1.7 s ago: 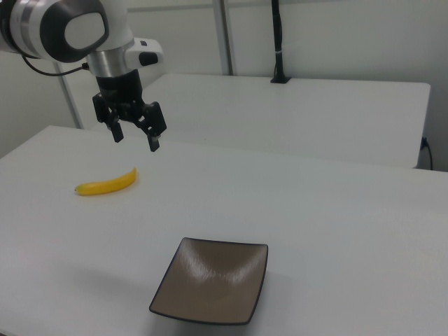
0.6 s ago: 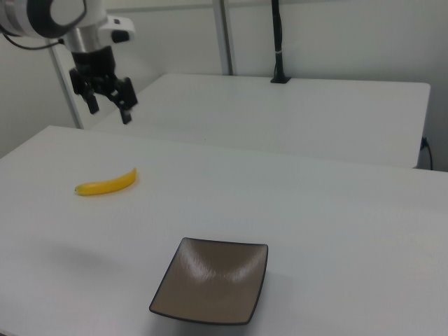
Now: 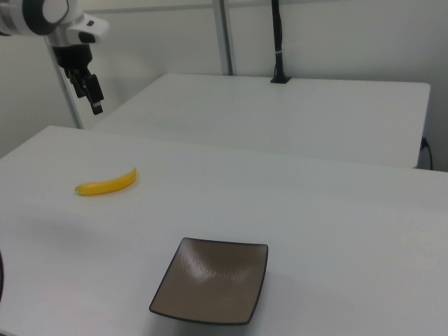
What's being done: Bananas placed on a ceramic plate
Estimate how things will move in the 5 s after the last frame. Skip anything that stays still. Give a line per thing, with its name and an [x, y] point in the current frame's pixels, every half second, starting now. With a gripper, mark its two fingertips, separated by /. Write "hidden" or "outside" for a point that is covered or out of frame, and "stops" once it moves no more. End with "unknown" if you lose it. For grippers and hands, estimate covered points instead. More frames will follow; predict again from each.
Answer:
yellow banana: [108, 186] [108, 186] [108, 186] [108, 186] [108, 186] [108, 186] [108, 186] [104, 183] [101, 179] [94, 167] [85, 146]
gripper: [93, 105]/[78, 90] [97, 132]/[87, 117] [104, 154]/[95, 140] [103, 170]/[95, 157] [106, 178]/[97, 165] [108, 183]/[99, 171] [108, 183]/[101, 173] [107, 182]/[104, 177] [108, 182]/[104, 177] [96, 155]/[93, 150] [91, 132]/[86, 128]

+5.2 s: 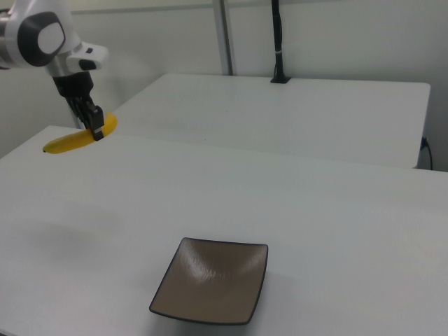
yellow banana: [82, 138] [114, 161] [146, 186] [179, 221] [209, 253] [211, 266] [213, 279] [214, 282] stops
gripper: [94, 130]/[88, 125] [117, 139]/[107, 136] [168, 170]/[157, 166] [206, 212]/[196, 207] [223, 238]/[214, 230] [224, 253]/[218, 243] [221, 267]/[216, 256] [222, 273]/[214, 257] [223, 253]/[205, 222] [187, 175]/[160, 153] [145, 123]/[112, 110]

